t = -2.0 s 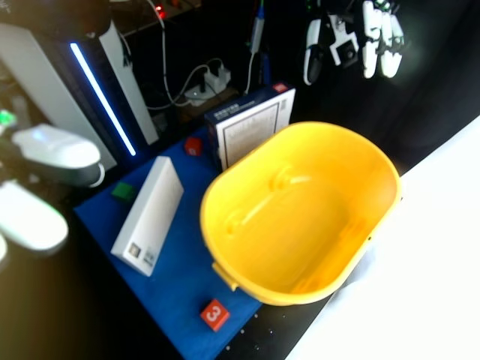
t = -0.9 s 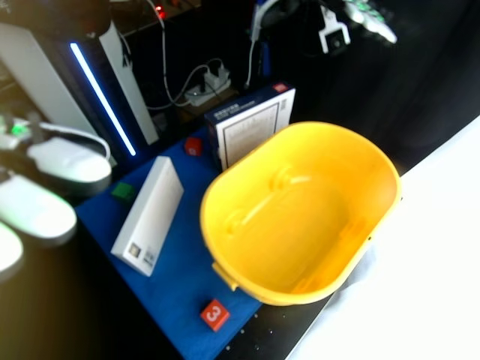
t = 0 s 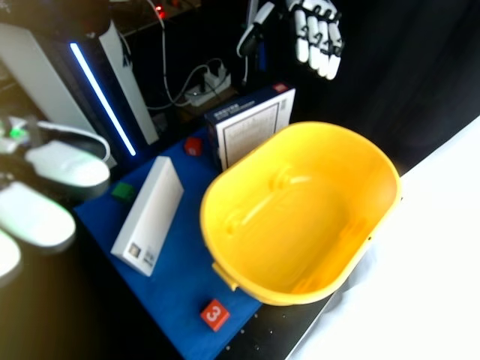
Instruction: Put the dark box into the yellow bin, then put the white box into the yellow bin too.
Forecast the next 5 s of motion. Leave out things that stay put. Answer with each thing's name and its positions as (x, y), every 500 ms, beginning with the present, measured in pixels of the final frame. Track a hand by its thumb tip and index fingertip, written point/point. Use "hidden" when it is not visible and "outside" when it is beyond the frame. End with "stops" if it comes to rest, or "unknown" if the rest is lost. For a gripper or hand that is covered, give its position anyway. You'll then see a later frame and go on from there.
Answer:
dark blue and white calculator box: (251, 133) (251, 133) (251, 133) (249, 132) (250, 121) (257, 94) (289, 62) (310, 59) (316, 82) (295, 141) (296, 224)
left robot hand: (103, 165)/(108, 175) (108, 161)/(115, 172) (109, 164)/(118, 173) (110, 163)/(120, 172) (110, 164)/(121, 180) (113, 165)/(129, 179) (126, 163)/(152, 183) (136, 164)/(171, 174) (144, 167)/(184, 159) (147, 169)/(188, 159) (149, 169)/(192, 162)
right robot hand: (240, 56)/(302, 61) (227, 68)/(283, 101) (232, 83)/(284, 119) (248, 96)/(269, 133) (257, 89)/(269, 122) (269, 62)/(278, 91) (296, 24)/(316, 50) (317, 18)/(344, 44) (326, 38)/(356, 68) (306, 77)/(347, 102) (291, 99)/(401, 67)

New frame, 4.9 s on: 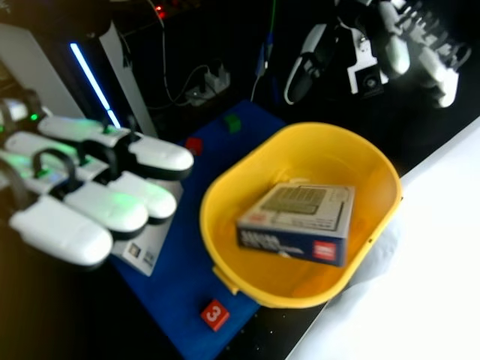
dark blue and white calculator box: (297, 223) (291, 229) (285, 235) stops
slim white box: (148, 216) (148, 216) (148, 216) (148, 216) (148, 216) (148, 216) (148, 216) (150, 216) (153, 216) (156, 215) (162, 203)
left robot hand: (150, 169)/(192, 161) (146, 169)/(191, 165) (142, 169)/(190, 169) (137, 169)/(186, 172) (133, 170)/(180, 172) (130, 182)/(183, 182) (129, 199)/(190, 202) (130, 206)/(180, 209) (130, 210)/(167, 214) (131, 214)/(153, 218) (136, 203)/(156, 213)
right robot hand: (289, 102)/(401, 71) (298, 88)/(401, 50) (308, 74)/(400, 29) (308, 70)/(402, 29) (305, 73)/(404, 38) (301, 75)/(400, 45) (295, 78)/(394, 55) (294, 79)/(391, 59) (294, 80)/(390, 62) stops

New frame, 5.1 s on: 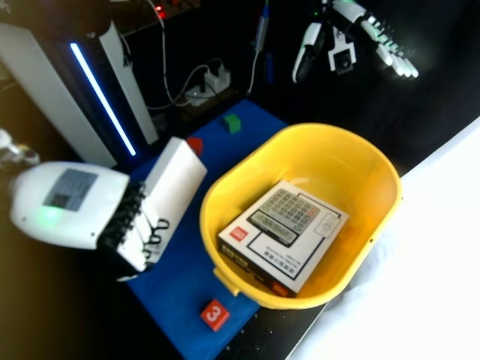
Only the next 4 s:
slim white box: (163, 201) (173, 189) (194, 162) (213, 138) (232, 139) (256, 181) (268, 195) stops
left robot hand: (137, 201)/(157, 212) (144, 191)/(169, 201) (151, 180)/(182, 159) (156, 168)/(196, 122) (169, 166)/(228, 116) (209, 198)/(280, 150) (198, 189)/(316, 103) (170, 181)/(275, 95) (154, 176)/(251, 90)
right robot hand: (295, 82)/(390, 65) (293, 86)/(385, 72) (293, 90)/(384, 80) (291, 94)/(382, 88) (287, 96)/(380, 90) (287, 93)/(386, 79) (287, 90)/(390, 76) (292, 82)/(394, 63) (294, 77)/(397, 56)

